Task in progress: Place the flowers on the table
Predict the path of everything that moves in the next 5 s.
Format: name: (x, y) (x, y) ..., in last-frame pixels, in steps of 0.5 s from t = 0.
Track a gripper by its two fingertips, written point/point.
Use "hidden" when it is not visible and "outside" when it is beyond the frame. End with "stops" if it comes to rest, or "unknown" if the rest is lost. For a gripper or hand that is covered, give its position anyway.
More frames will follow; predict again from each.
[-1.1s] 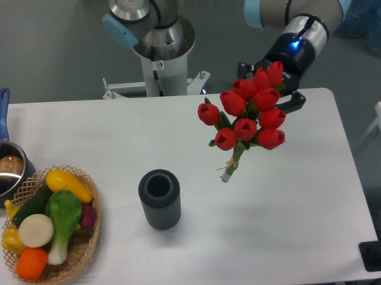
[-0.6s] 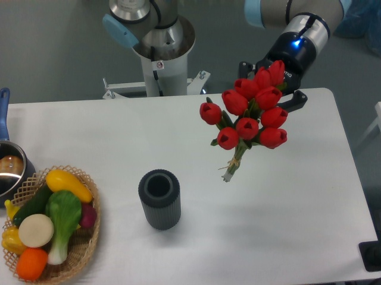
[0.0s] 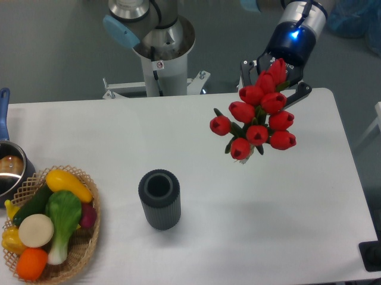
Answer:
red tulip bouquet: (258, 118) (274, 131) (276, 157) (270, 168) (264, 179) (258, 190) (261, 192) stops
gripper: (260, 126)/(250, 121) (274, 129)/(267, 128) (277, 149)/(270, 148) (274, 165)/(268, 164) (269, 179)/(263, 178) (263, 186)/(257, 184) (267, 190)/(255, 187) (296, 186)/(262, 179) (312, 164)/(273, 159) (327, 139)/(285, 137) (338, 120)/(296, 120)

